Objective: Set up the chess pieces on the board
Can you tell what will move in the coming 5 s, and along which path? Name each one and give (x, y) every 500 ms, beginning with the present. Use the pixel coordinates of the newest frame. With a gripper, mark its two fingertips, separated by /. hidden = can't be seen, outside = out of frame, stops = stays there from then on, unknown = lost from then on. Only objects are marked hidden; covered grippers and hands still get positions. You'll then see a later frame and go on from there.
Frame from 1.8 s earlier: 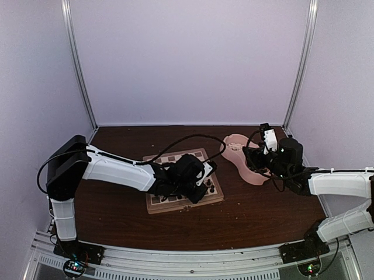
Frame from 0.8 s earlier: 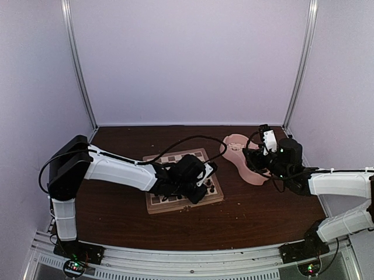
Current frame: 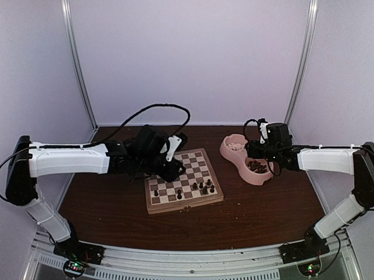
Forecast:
dark chess pawn: (253, 166) (253, 166) hidden hidden hidden hidden hidden hidden (248, 156) (243, 155) (242, 155)
robot's left gripper: (178, 166)/(184, 170) (141, 153)/(149, 156) (124, 156)/(133, 158) (125, 152)/(135, 155) (120, 152)/(129, 154) (125, 157)/(135, 160) (124, 156)/(134, 158) (129, 157)/(138, 159) (143, 165)/(152, 169) (190, 162)/(199, 167) (222, 159)/(231, 165)
robot's right gripper: (246, 145)/(259, 146) (252, 157)/(259, 158) (254, 161)/(260, 162) (251, 160)/(257, 160) (250, 160)/(257, 161) (254, 164)/(260, 165) (252, 164)/(255, 164) (253, 160)/(256, 160) (251, 152)/(254, 152) (243, 151)/(245, 152) (243, 151)/(245, 153)

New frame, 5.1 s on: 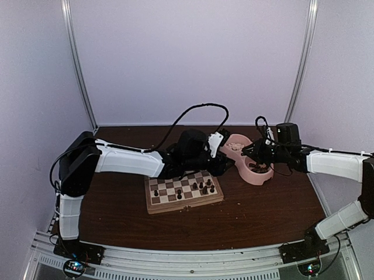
dark chess pawn: (242, 155) (241, 158) (241, 160) (241, 162) (241, 165) (240, 168) hidden hidden (224, 185) (225, 178) (221, 170)
robot's left gripper: (226, 157)/(234, 163) (233, 156)/(240, 162) (236, 155)/(242, 161) (236, 163)/(241, 169) (238, 170)/(242, 177) (237, 168)/(241, 174) (237, 167)/(242, 173) (239, 167)/(241, 170) (241, 165)/(243, 167) (227, 158)/(232, 163) (199, 154)/(205, 159)
robot's right gripper: (243, 150)/(245, 152) (243, 152)/(245, 155) (241, 156)/(243, 158) (242, 158)/(244, 160) (240, 161)/(242, 164) (239, 164)/(241, 166) (239, 164)/(241, 166) (239, 166)/(242, 168) (241, 168)/(243, 171) (240, 172)/(244, 173) (231, 164)/(236, 163)

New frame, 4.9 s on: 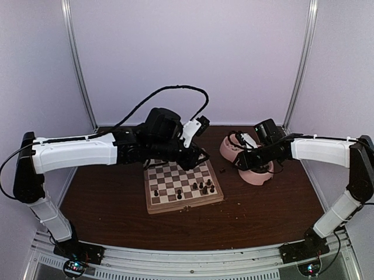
dark chess pawn: (222, 170) (214, 166) hidden hidden hidden hidden hidden hidden hidden hidden hidden
robot's left gripper: (202, 153)/(208, 158) (180, 158)/(187, 164) (172, 159)/(179, 165) (167, 157)/(175, 162) (165, 158)/(173, 163) (166, 158)/(173, 164) (168, 157)/(176, 163) (160, 157)/(168, 160) (143, 163)/(153, 167) (137, 165)/(147, 169) (137, 168)/(148, 173)
robot's right gripper: (232, 166)/(238, 165) (225, 165)/(231, 164) (217, 165)/(223, 164) (213, 164)/(218, 163) (211, 165)/(216, 164) (214, 166)/(216, 166) (218, 159)/(221, 158) (200, 161)/(202, 160) (178, 175)/(180, 173) (175, 177)/(177, 175) (175, 177)/(181, 172)

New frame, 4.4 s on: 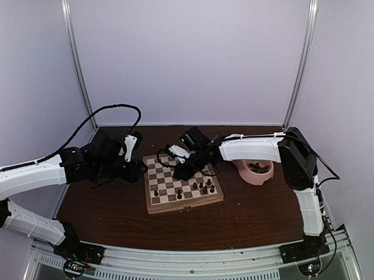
robot's left gripper: (137, 165)/(147, 169) (137, 168)/(148, 173) (150, 168)/(161, 173) (159, 166)/(169, 171) (176, 166)/(185, 170) (175, 178)/(185, 182) (177, 183)/(186, 186) (177, 186)/(183, 188) (180, 190)/(185, 191) (179, 191)/(182, 192) (180, 189)/(182, 189)
robot's right gripper: (175, 177)/(177, 175) (175, 177)/(181, 172) (186, 163)/(192, 159) (205, 156)/(211, 152) (220, 159)/(227, 156) (223, 153)/(229, 150) (224, 153)/(231, 150) (224, 153)/(231, 150) (225, 153)/(231, 150) (225, 153)/(231, 150) (221, 155)/(227, 152)

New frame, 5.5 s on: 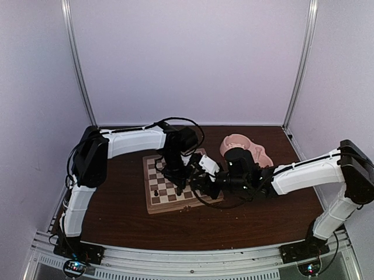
robot's left gripper: (182, 188)/(184, 188) (178, 186)/(180, 187) (181, 182)/(183, 183) (181, 173)/(182, 174) (166, 174)/(168, 174) (161, 175)/(162, 176) (157, 168)/(159, 169) (156, 166)/(158, 166) (156, 166)/(158, 167) (165, 168)/(167, 169) (166, 169)/(168, 169)
robot's right gripper: (190, 183)/(193, 177) (182, 192)/(186, 186) (179, 192)/(183, 186) (180, 190)/(184, 184) (188, 177)/(193, 171) (178, 182)/(183, 175) (177, 187)/(183, 181) (176, 187)/(181, 182) (176, 188)/(178, 185) (180, 178)/(183, 175) (197, 170)/(200, 167)

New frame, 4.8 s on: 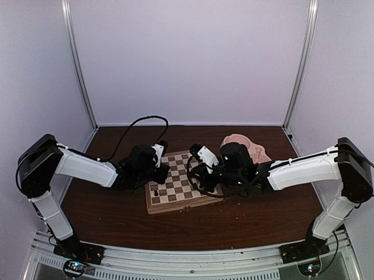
robot's left gripper: (167, 167)/(168, 168) (165, 168)/(167, 169) (163, 168)/(171, 171) (158, 162)/(169, 166) (161, 165)/(170, 169) (162, 170)/(169, 173) (162, 172)/(170, 175) (164, 164)/(172, 168) (189, 179)/(193, 185) (194, 181)/(198, 186) (193, 187)/(196, 190)
robot's right gripper: (191, 173)/(194, 170) (199, 164)/(203, 161) (199, 164)/(203, 161) (201, 165)/(204, 162) (201, 166)/(204, 163) (201, 166)/(205, 163) (201, 166)/(205, 163) (202, 163)/(206, 160) (207, 162)/(211, 159) (217, 159)/(221, 156) (222, 154)/(227, 152)

